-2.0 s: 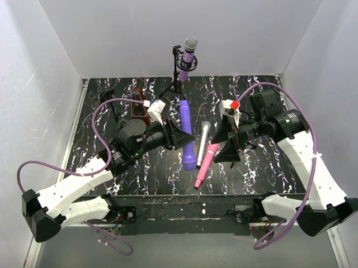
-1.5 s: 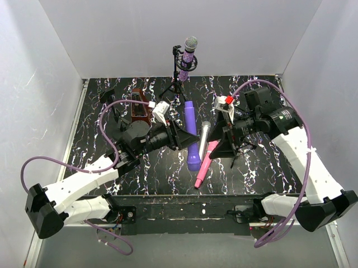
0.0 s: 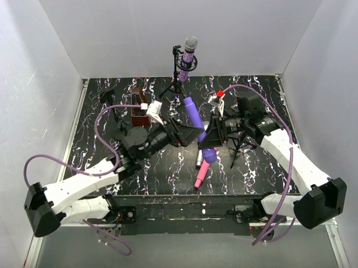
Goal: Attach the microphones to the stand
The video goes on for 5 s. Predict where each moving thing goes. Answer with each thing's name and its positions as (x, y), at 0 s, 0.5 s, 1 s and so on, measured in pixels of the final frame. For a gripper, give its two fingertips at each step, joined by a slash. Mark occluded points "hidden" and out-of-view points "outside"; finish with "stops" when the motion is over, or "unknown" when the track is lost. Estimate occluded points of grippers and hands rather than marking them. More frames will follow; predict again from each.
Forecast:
solid purple microphone: (200, 131) (209, 137) (219, 142) (217, 153) (212, 149) (208, 147) (199, 139) (188, 129) (182, 125) (178, 121) (175, 118)
robot's left gripper: (192, 127)/(203, 129) (164, 148)/(179, 151) (176, 158)/(190, 155) (195, 153)/(201, 142) (205, 159)/(208, 150) (206, 160)/(208, 157) (196, 155)/(198, 154) (184, 140)/(187, 143) (175, 138)/(178, 141) (172, 134)/(176, 137) (176, 131)/(179, 134)
robot's right gripper: (198, 147)/(197, 143) (212, 150)/(212, 143) (225, 148)/(223, 139) (223, 150)/(219, 143) (214, 137)/(209, 131) (213, 138)/(209, 132) (215, 149)/(210, 130) (207, 161)/(210, 135) (199, 147)/(208, 129) (192, 143)/(198, 130) (187, 138)/(193, 126)

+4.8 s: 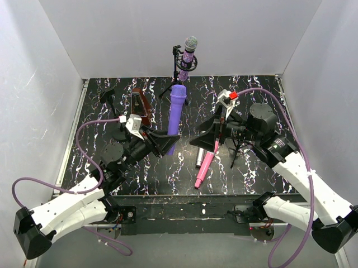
solid purple microphone: (175, 119) (176, 116) (177, 113) (183, 111) (187, 112) (208, 97) (213, 103) (213, 108) (214, 111) (214, 113) (215, 115)
black round-base microphone stand: hidden hidden hidden hidden hidden (131, 139) (131, 139) (131, 139) (131, 139) (149, 143) (168, 148)
robot's left gripper: (175, 132)/(179, 135) (176, 129)/(179, 132) (178, 126)/(181, 129) (184, 125)/(187, 127) (187, 126)/(190, 129) (145, 99)/(166, 106) (119, 118)/(143, 117) (110, 112)/(130, 109) (114, 111)/(126, 109) (124, 109)/(127, 109) (168, 111)/(170, 113)
robot's right gripper: (189, 141)/(195, 128) (187, 133)/(193, 122) (183, 126)/(189, 116) (177, 115)/(182, 108) (178, 110)/(181, 108) (200, 94)/(204, 92) (207, 101)/(210, 97) (206, 108)/(208, 104) (207, 109)/(208, 105) (208, 112)/(209, 108) (208, 114)/(209, 111)

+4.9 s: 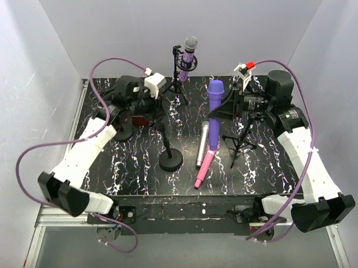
solid purple microphone: (215, 114) (215, 117) (214, 120) (211, 124) (210, 127) (210, 128) (205, 124) (202, 119) (202, 116) (201, 114) (197, 108)
robot's left gripper: (163, 112)/(165, 113) (182, 117)/(183, 119) (165, 107)/(178, 120) (185, 110)/(193, 122) (204, 108)/(212, 121) (210, 108)/(216, 116) (204, 107)/(209, 113) (195, 98)/(200, 103) (180, 107)/(193, 119) (142, 134)/(159, 149) (143, 145)/(159, 162)
robot's right gripper: (208, 114)/(209, 110) (208, 116)/(209, 112) (208, 120)/(209, 115) (204, 129)/(204, 123) (204, 131)/(204, 125) (203, 132)/(203, 126) (203, 138)/(202, 129) (202, 141)/(201, 137) (206, 141)/(204, 135) (208, 137)/(207, 129) (204, 129)/(203, 122)

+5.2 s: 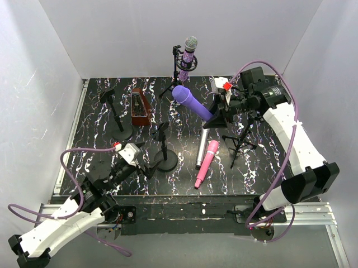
solid purple microphone: (195, 104) (188, 104) (180, 104) (172, 108) (167, 119) (166, 126) stops
robot's left gripper: (146, 142)/(162, 158) (143, 132)/(162, 144) (152, 126)/(167, 139) (158, 128)/(166, 137) (160, 130)/(164, 134) (158, 128)/(167, 137) (151, 125)/(165, 140) (137, 131)/(153, 146) (130, 137)/(147, 150) (127, 141)/(144, 153) (126, 142)/(144, 153)
robot's right gripper: (203, 126)/(202, 119) (196, 125)/(195, 119) (189, 125)/(188, 119) (183, 126)/(181, 121) (179, 133)/(176, 127) (177, 138)/(174, 132) (177, 141)/(171, 127) (184, 139)/(177, 123) (196, 146)/(189, 127) stops

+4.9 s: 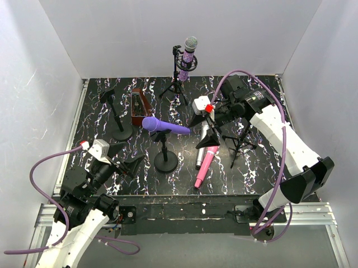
robot's right gripper: (195, 147)/(188, 128) (195, 147)/(187, 128) (195, 147)/(187, 128) (195, 148)/(187, 128) (194, 146)/(186, 127) (188, 143)/(180, 124) (186, 143)/(179, 124) (184, 147)/(176, 128) (181, 147)/(174, 128) (167, 136)/(163, 118) (165, 138)/(162, 121)

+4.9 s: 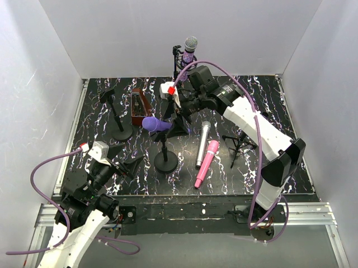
solid purple microphone: (166, 126) (168, 126) (175, 119) (196, 90) (205, 77) (206, 75) (210, 75) (218, 72) stops
black round-base microphone stand: (165, 151) (166, 152) (172, 144) (191, 112) (197, 100) (198, 97) (201, 96) (210, 94) stops
robot's left gripper: (125, 144)/(143, 154) (125, 144)/(143, 154) (125, 144)/(143, 154) (125, 144)/(143, 155) (126, 144)/(144, 155) (126, 144)/(144, 154) (126, 144)/(144, 155) (126, 144)/(144, 155) (126, 144)/(144, 155) (128, 144)/(146, 152) (126, 142)/(144, 143)
robot's right gripper: (166, 137)/(162, 120) (163, 137)/(160, 128) (169, 124)/(168, 116) (188, 92)/(192, 84) (197, 76)/(203, 70) (197, 74)/(203, 68) (203, 73)/(209, 68) (210, 68)/(218, 65) (211, 67)/(226, 60) (220, 81)/(236, 66) (221, 149)/(224, 129)

